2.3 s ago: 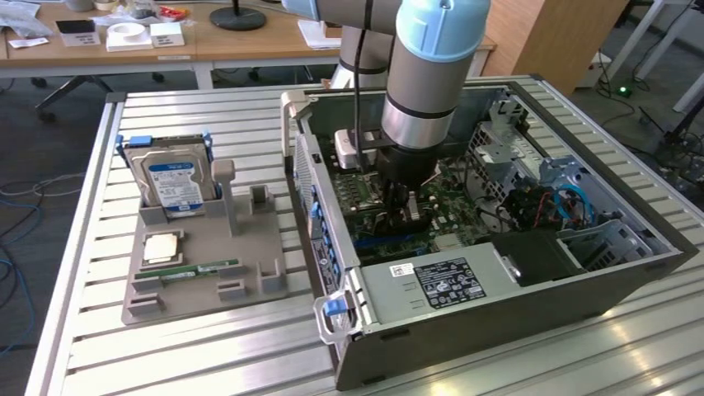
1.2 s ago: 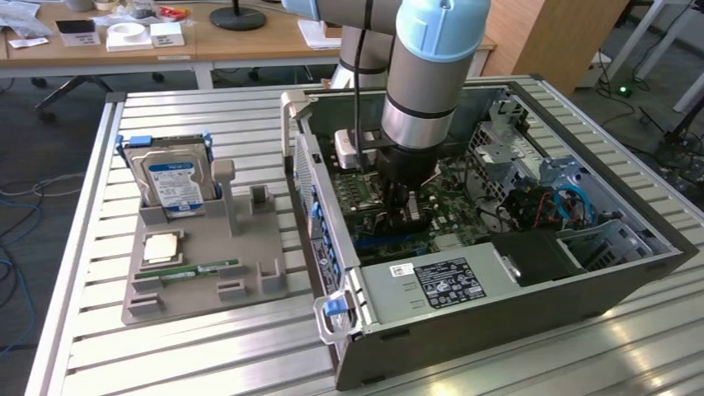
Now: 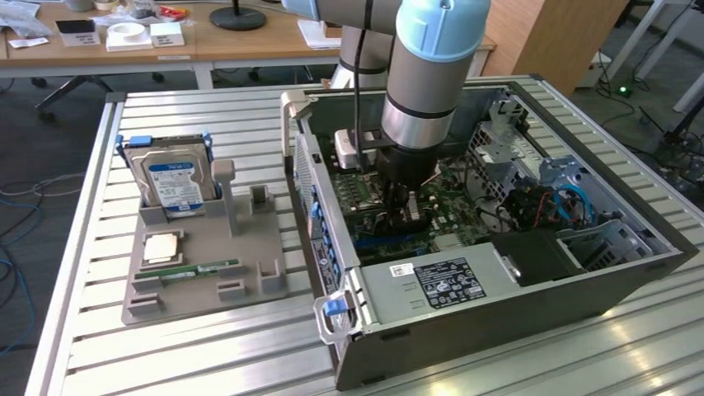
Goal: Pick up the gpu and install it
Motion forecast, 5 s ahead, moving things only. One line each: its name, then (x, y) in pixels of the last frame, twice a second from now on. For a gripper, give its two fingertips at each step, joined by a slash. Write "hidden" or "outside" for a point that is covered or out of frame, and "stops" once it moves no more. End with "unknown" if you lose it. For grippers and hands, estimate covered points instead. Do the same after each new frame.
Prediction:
gripper: (385, 219)/(387, 228) (385, 219)/(387, 228) (385, 219)/(387, 228) (384, 216)/(389, 231) (383, 214)/(389, 233) (384, 212)/(390, 231) (385, 206)/(391, 226) stops

